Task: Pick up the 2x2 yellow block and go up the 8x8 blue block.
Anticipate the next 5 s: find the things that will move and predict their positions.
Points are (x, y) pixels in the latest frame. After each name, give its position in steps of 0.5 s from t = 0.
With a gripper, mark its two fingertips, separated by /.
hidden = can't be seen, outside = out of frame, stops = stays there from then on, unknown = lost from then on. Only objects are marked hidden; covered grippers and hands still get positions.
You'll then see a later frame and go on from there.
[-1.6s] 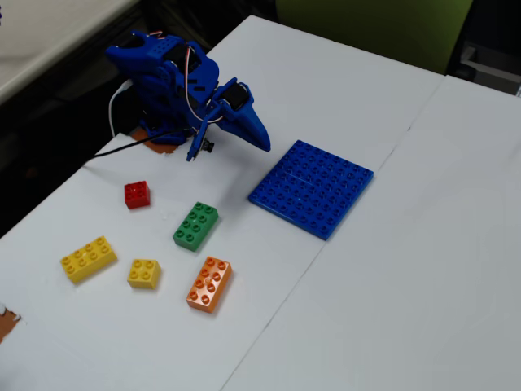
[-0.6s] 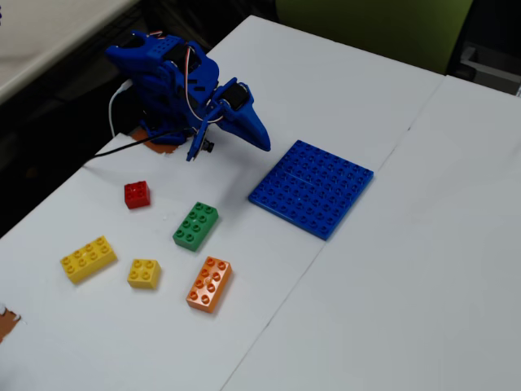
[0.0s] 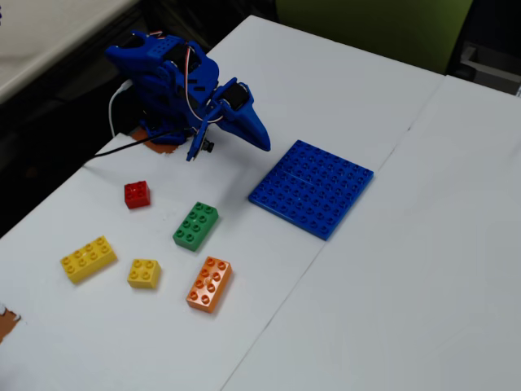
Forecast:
blue robot gripper: (268, 151)/(269, 148) (251, 148)/(253, 145) (234, 146)/(237, 142) (217, 143)/(221, 138) (172, 184)/(178, 178) (135, 222)/(142, 214) (128, 251)/(136, 237) (129, 277)/(139, 255) (134, 278)/(142, 253) (140, 287)/(147, 261) (142, 288)/(149, 264)

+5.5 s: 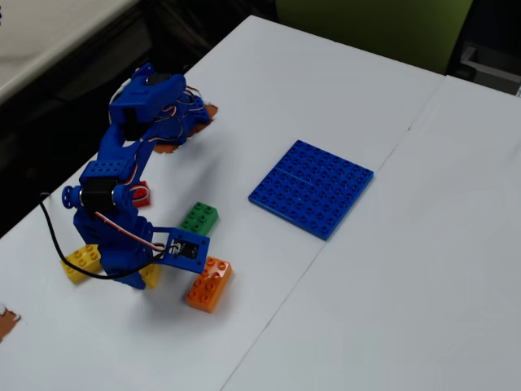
yellow 2x2 block: (144, 274) (142, 261) (176, 207) (240, 156) (286, 127) (303, 133) (308, 139) (313, 146) stops
blue robot gripper: (144, 288)/(150, 265) (137, 276)/(147, 252) (168, 222)/(182, 198) (230, 170)/(247, 147) (276, 141)/(293, 118) (294, 147)/(310, 124) (299, 153)/(315, 130) (304, 160)/(320, 137) stops

